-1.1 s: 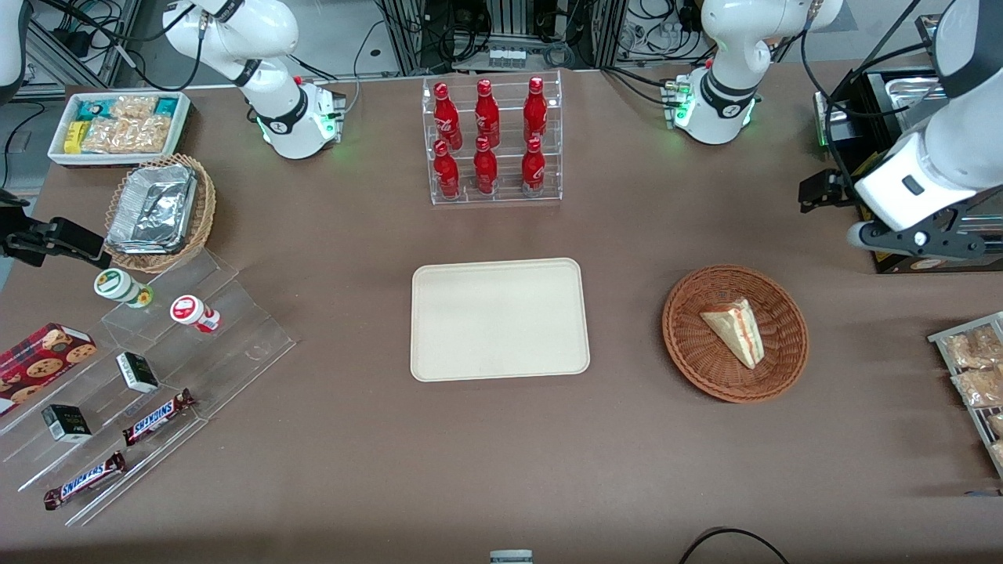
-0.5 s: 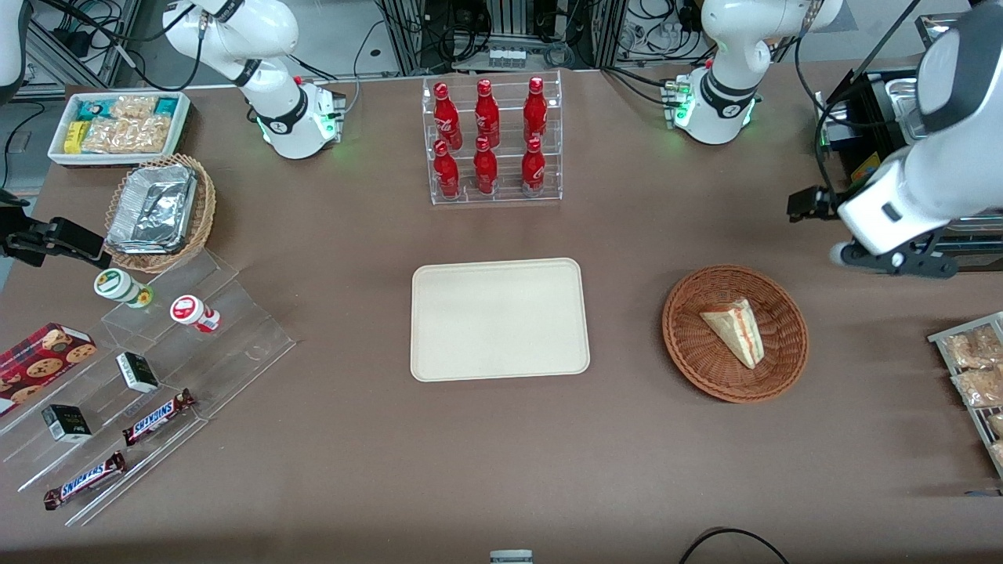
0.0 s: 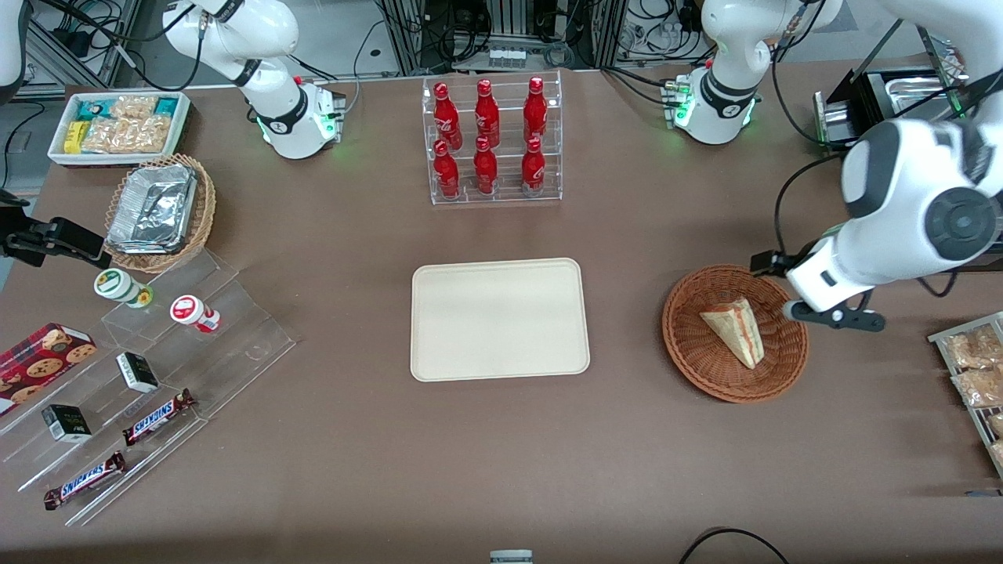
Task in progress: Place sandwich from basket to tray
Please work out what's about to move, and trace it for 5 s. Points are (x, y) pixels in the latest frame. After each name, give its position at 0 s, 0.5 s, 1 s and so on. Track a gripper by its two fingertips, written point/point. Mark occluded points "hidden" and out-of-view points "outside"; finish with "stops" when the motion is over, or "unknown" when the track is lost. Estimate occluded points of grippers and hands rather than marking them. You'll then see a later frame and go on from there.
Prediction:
wrapped triangular sandwich: (735, 331) (735, 331) (735, 331) (735, 331) (732, 329) (698, 326) (602, 324) (525, 322) (502, 321) stops
right gripper: (807, 320)/(846, 326) (779, 322)/(813, 322) (750, 324)/(779, 319) (732, 326)/(755, 317) (731, 325)/(750, 317) (698, 324)/(717, 316) (598, 326)/(616, 320) (516, 324)/(534, 321) (493, 322)/(514, 319) (492, 324)/(517, 320) (519, 332)/(548, 327)

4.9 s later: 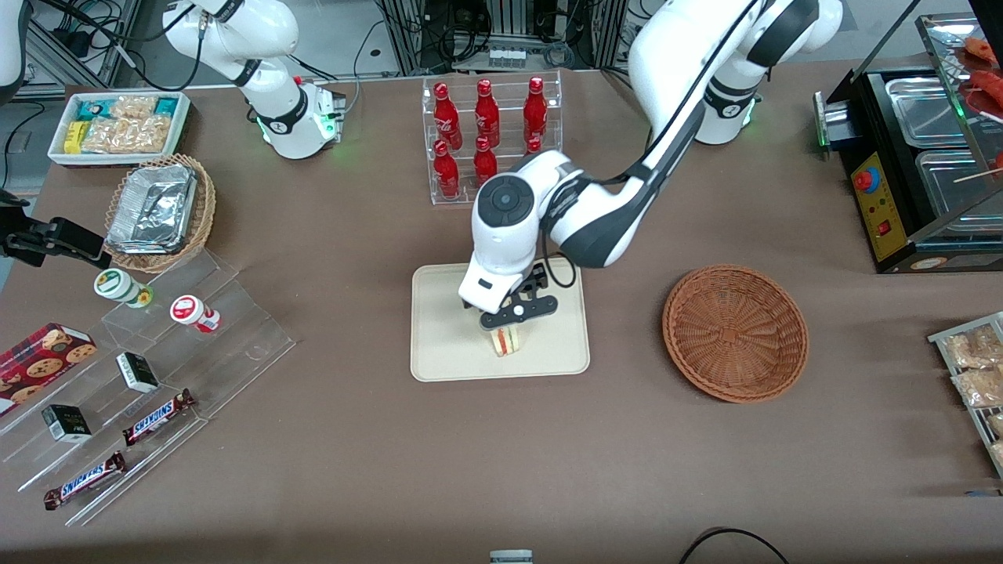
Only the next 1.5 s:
right gripper: (491, 326)/(519, 321) (594, 350)/(626, 344) (686, 347)/(722, 345) (796, 293)/(836, 299)

